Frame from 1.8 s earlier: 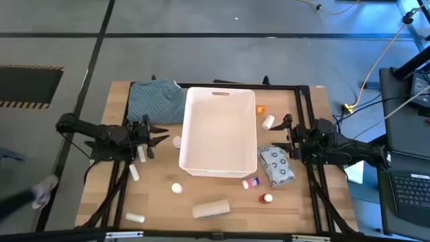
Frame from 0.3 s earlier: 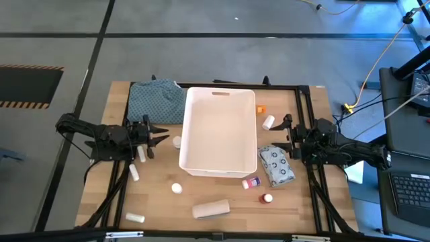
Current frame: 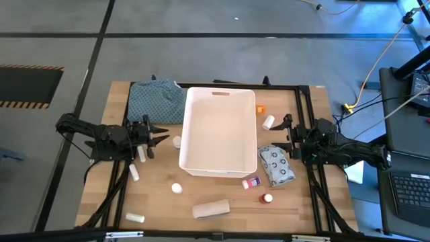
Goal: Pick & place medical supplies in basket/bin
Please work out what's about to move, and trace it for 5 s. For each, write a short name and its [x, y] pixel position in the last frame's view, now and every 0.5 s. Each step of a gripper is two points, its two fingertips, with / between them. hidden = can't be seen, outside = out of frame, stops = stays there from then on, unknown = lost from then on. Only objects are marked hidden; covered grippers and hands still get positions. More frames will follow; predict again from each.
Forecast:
robot's left gripper: [169, 131]/[170, 136] [169, 131]/[170, 136] [168, 128]/[170, 132] [169, 130]/[170, 134] [169, 129]/[169, 132] [168, 126]/[169, 129] [167, 124]/[168, 127] [167, 123]/[168, 126] [166, 121]/[168, 126] [168, 124]/[170, 131] [175, 133]/[175, 142]

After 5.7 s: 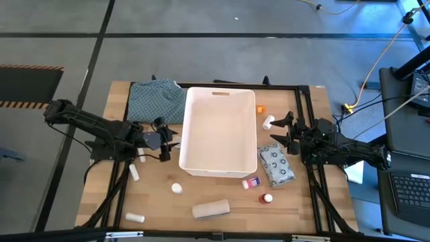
white pill bottle: [177, 142] [177, 142] [177, 142] [177, 142] [177, 142] [176, 138] [175, 122] [204, 106] hidden hidden hidden
robot's left gripper: [179, 134]/[180, 143] [178, 136]/[180, 147] [177, 133]/[179, 146] [177, 133]/[180, 145] [179, 137]/[182, 148] [178, 141]/[180, 149] [171, 111]/[175, 120] [204, 99]/[207, 109] [223, 109]/[225, 117] [222, 112]/[225, 119] [225, 105]/[228, 115]

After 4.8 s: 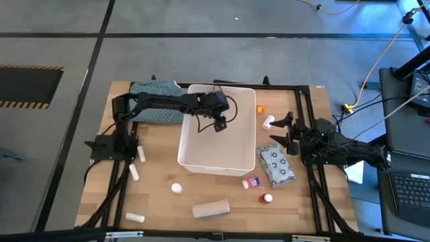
robot's left gripper: [223, 109]/[226, 118] [228, 92]/[230, 103] [194, 133]/[193, 146] [183, 181]/[183, 193] [177, 182]/[178, 194] [176, 180]/[175, 191] [175, 180]/[176, 191] [176, 182]/[177, 193] [176, 183]/[177, 191] [177, 197]/[178, 205] [198, 175]/[200, 184]

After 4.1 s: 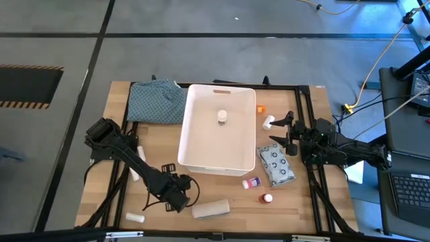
white pill bottle: hidden hidden hidden [214, 138] hidden hidden hidden hidden hidden [211, 114] [211, 114]
robot's left gripper: [176, 183]/[177, 191] [180, 200]/[181, 208] [201, 163]/[203, 173] [210, 109]/[212, 117] [208, 106]/[210, 112] [208, 110]/[211, 115] [207, 111]/[211, 117] [207, 110]/[211, 117] [207, 97]/[210, 104] [177, 96]/[182, 101] [151, 129]/[157, 131]

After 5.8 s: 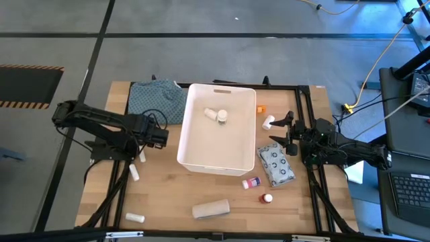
robot's left gripper: [141, 140]/[148, 142] [148, 140]/[158, 144] [148, 141]/[157, 146] [141, 142]/[149, 147] [136, 148]/[144, 155] [141, 151]/[149, 156] [141, 152]/[149, 157] [142, 155]/[148, 159] [140, 157]/[144, 162] stops

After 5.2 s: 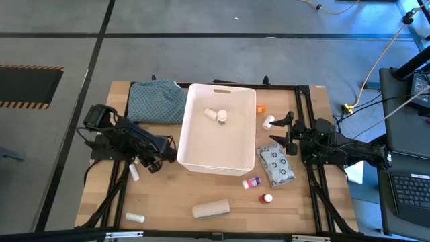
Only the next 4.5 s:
white gauze roll: [137, 156] [139, 155] [140, 155] [145, 146] [169, 125] [191, 118] [206, 127] [220, 136] hidden hidden
white plastic bin: [218, 130] [220, 130] [222, 130] [227, 130] stops
robot's left gripper: [137, 156]/[141, 162] [136, 156]/[139, 161] [143, 157]/[143, 158] [148, 148]/[149, 149] [159, 129]/[160, 130] [220, 117]/[220, 118] [225, 144]/[225, 145] [216, 143]/[217, 146] [215, 142]/[217, 146] [211, 134]/[213, 141]

